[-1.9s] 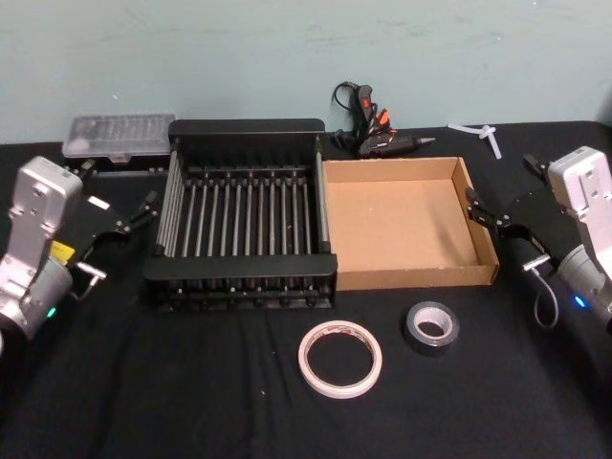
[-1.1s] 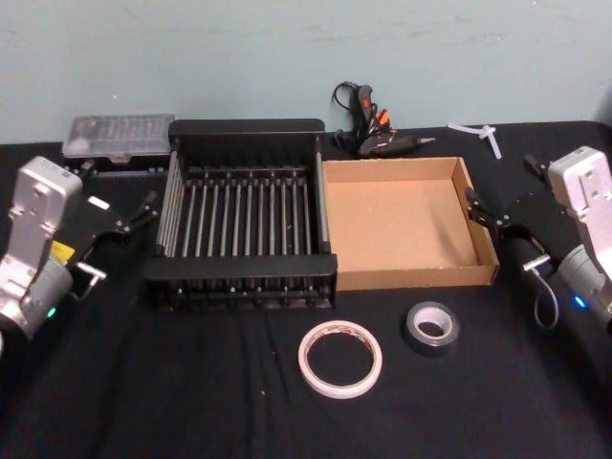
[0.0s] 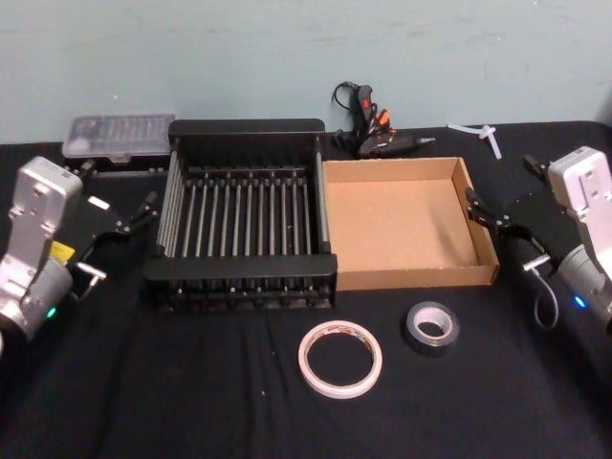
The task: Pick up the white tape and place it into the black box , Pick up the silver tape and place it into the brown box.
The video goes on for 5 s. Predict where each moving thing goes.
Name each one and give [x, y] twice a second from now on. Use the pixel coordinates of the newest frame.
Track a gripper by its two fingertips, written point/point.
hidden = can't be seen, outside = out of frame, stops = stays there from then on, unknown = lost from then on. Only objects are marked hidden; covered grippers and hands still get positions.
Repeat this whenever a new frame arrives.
robot's right gripper: [467, 185]/[521, 157] [467, 185]/[521, 157] [466, 184]/[521, 156] [460, 186]/[514, 159] [450, 200]/[503, 172] [443, 232]/[495, 202] [435, 272]/[484, 242] [433, 309]/[480, 277] [431, 315]/[478, 287] [423, 315]/[469, 287] [425, 312]/[472, 285]

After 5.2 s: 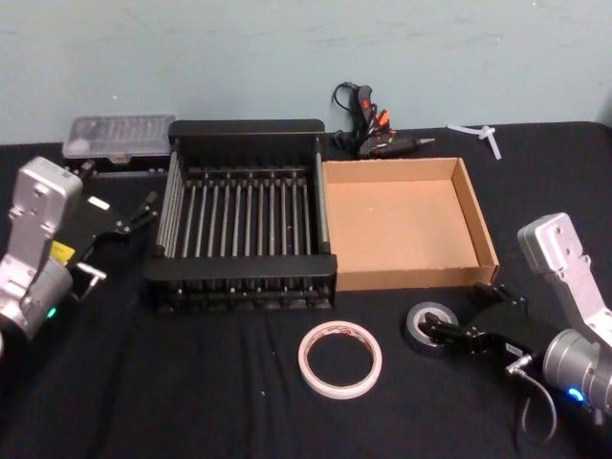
silver tape roll: [431, 328] [431, 328] [431, 328] [437, 325] [439, 320] [436, 314] [436, 263] [431, 214] [417, 196] [407, 202] [404, 207]
robot's right gripper: [425, 313]/[471, 286] [425, 313]/[471, 287] [429, 310]/[466, 289] [442, 303]/[456, 296] [446, 302]/[454, 298] [442, 288]/[449, 284] [443, 237]/[451, 232] [442, 184]/[450, 180] [422, 165]/[430, 160] [411, 178]/[419, 175] [411, 188]/[419, 185]

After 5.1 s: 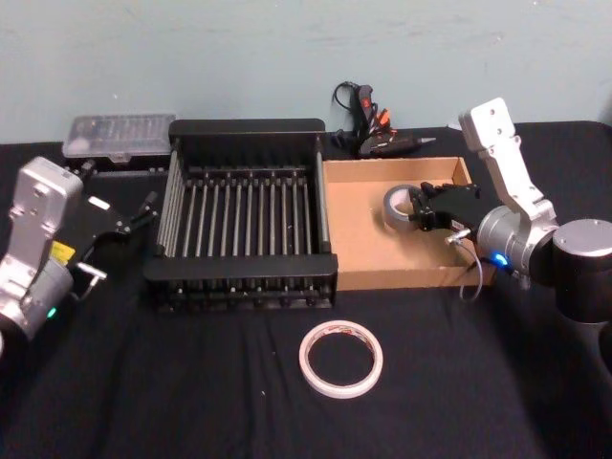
robot's right gripper: [411, 188]/[419, 185] [401, 191]/[425, 180] [391, 196]/[436, 176] [391, 196]/[436, 176] [391, 182]/[438, 161] [392, 199]/[439, 172] [384, 259]/[428, 224] [364, 316]/[405, 275] [349, 343]/[387, 300] [340, 354]/[378, 311] [337, 355]/[375, 313]

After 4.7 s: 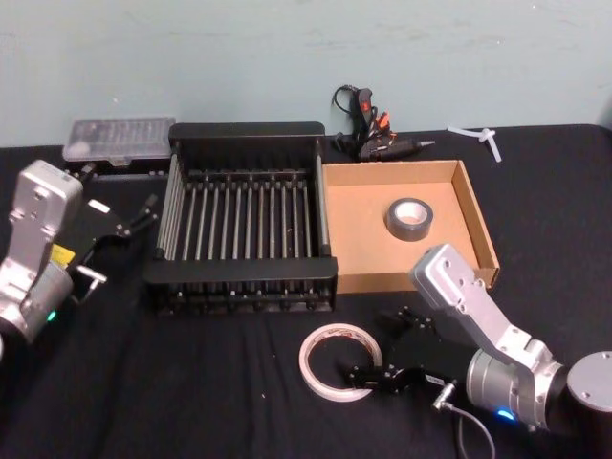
white tape roll: [340, 360] [340, 360] [340, 360] [343, 363] [345, 367] [347, 371] [346, 367] [345, 351] [344, 317] [330, 274] [312, 229]
robot's right gripper: [339, 356]/[376, 313] [338, 356]/[376, 314] [338, 357]/[376, 316] [340, 354]/[374, 317] [349, 344]/[365, 326] [357, 338]/[362, 333] [356, 337]/[361, 332] [354, 316]/[359, 311] [355, 284]/[360, 278] [347, 239]/[351, 234] [327, 194]/[333, 190]

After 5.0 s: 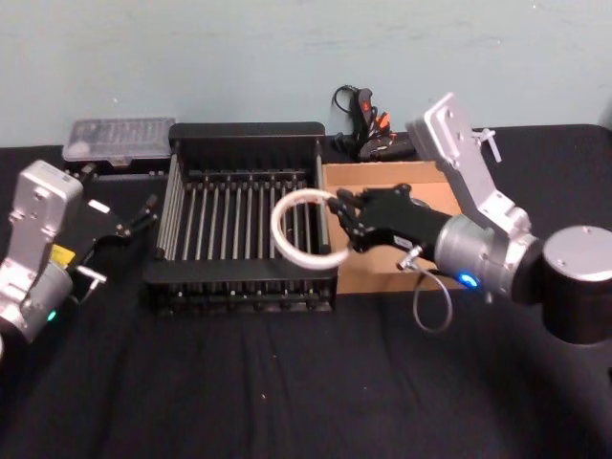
white tape roll: [312, 229] [284, 198] [261, 186] [254, 194] [256, 202] [263, 228] stops
robot's right gripper: [327, 194]/[333, 190] [304, 169]/[309, 165] [277, 151]/[283, 147] [271, 167]/[277, 164] [270, 168]/[278, 163] [258, 174]/[286, 156] [250, 178]/[294, 150] [264, 145]/[311, 118] [333, 120]/[386, 97] [414, 139]/[469, 121] [438, 167]/[494, 150]

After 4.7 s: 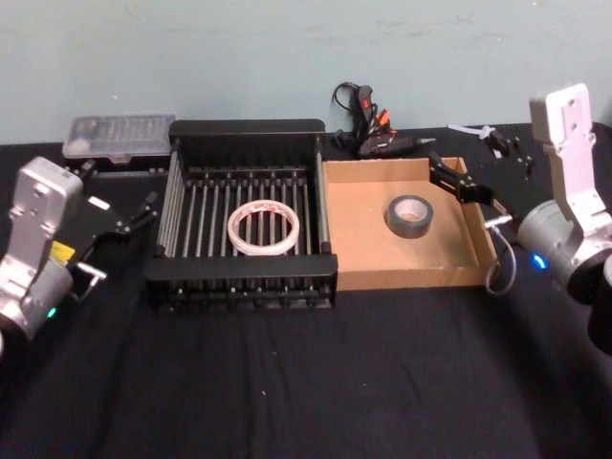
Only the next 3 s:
robot's right gripper: [431, 151]/[487, 134] [438, 168]/[494, 151] stops

